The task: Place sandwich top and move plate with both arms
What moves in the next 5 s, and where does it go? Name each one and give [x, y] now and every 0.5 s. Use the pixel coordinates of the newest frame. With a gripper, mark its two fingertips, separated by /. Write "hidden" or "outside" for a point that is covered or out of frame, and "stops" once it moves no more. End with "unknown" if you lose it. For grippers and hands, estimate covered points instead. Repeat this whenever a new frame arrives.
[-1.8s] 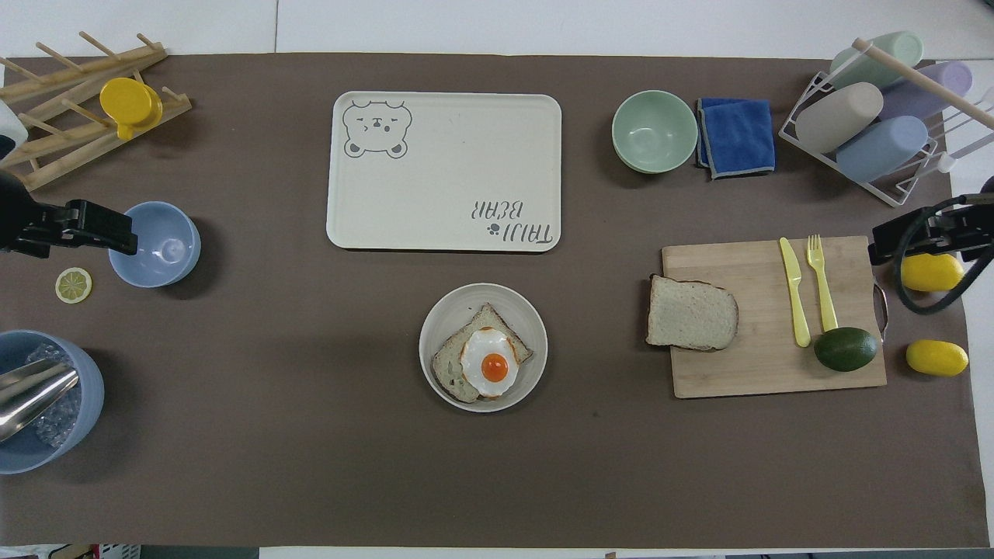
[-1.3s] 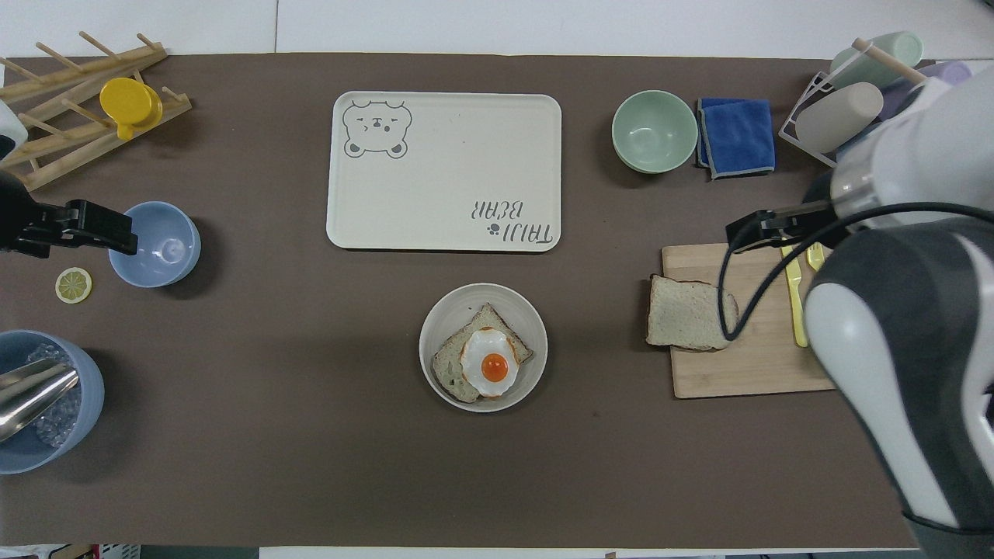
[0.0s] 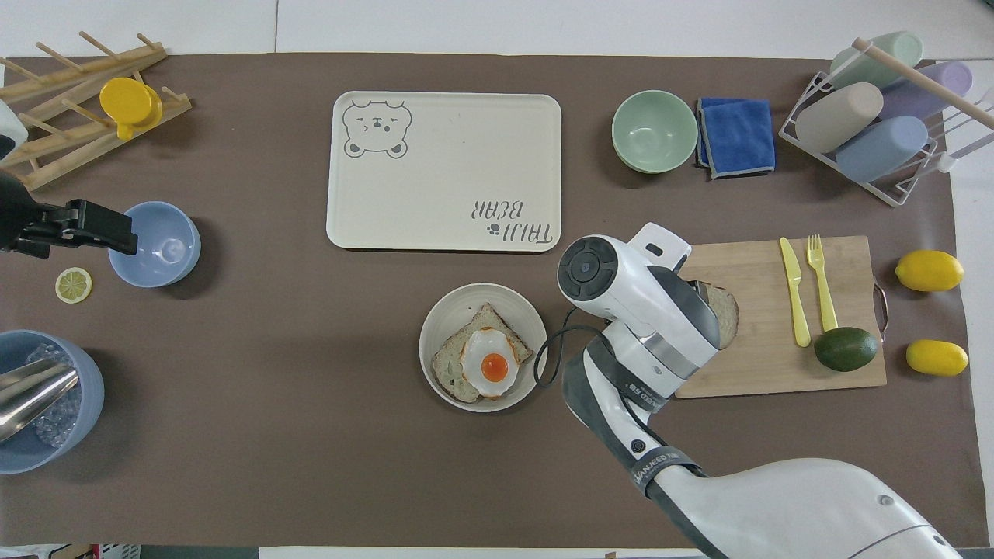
plain bread slice: [691, 314] [691, 314] hidden [519, 342] [505, 347] stops
robot's left gripper: [126, 243]/[43, 246] [126, 243]/[43, 246] [126, 243]/[42, 246] [126, 243]/[43, 246] [132, 244]/[47, 246] [129, 246]/[43, 248] [162, 261]/[82, 264] [361, 302]/[298, 305] [419, 329]/[364, 330] [421, 336]/[381, 337] [432, 341]/[397, 342]
robot's right gripper: [689, 300]/[637, 309] [677, 301]/[656, 305] [563, 311]/[556, 314] [508, 331]/[502, 333] [480, 344]/[473, 345] [482, 337]/[458, 344] [559, 297]/[492, 301] [748, 268]/[668, 261] [885, 266]/[801, 268] [890, 261]/[807, 268] [896, 258]/[815, 269]

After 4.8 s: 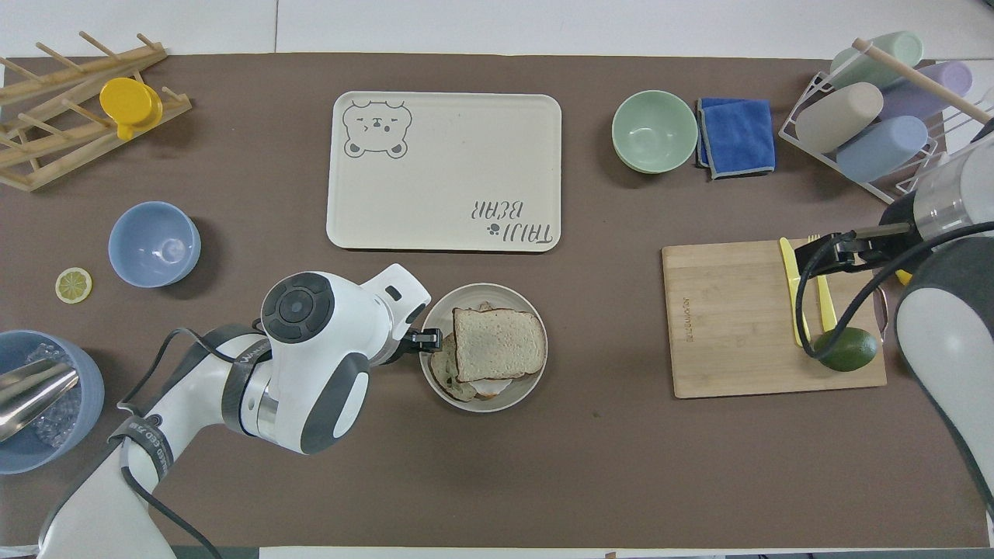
plain bread slice: [499, 343] [497, 343] [495, 332] [483, 287] [438, 175] [434, 131] [441, 141] stops
round white plate: [483, 346] [482, 346] [480, 337] [466, 294] [427, 185] [425, 141] [431, 152] stops
bread slice with fried egg: [481, 356] [480, 355] [477, 346] [463, 304] [422, 196] [424, 152] [431, 161] stops
robot's left gripper: [429, 341]/[391, 342] [429, 341]/[403, 342] [425, 343]/[422, 343] [404, 298]/[401, 298] [360, 189]/[357, 190] [366, 153]/[364, 154] [375, 162]/[373, 163] [345, 134]/[306, 150] [215, 135]/[148, 151] [138, 220]/[55, 234] [163, 257]/[84, 267]
robot's right gripper: [887, 261]/[805, 269] [907, 258]/[825, 269] [920, 260]/[838, 270] [932, 260]/[850, 271] [937, 261]/[855, 271] [950, 258]/[866, 267] stops

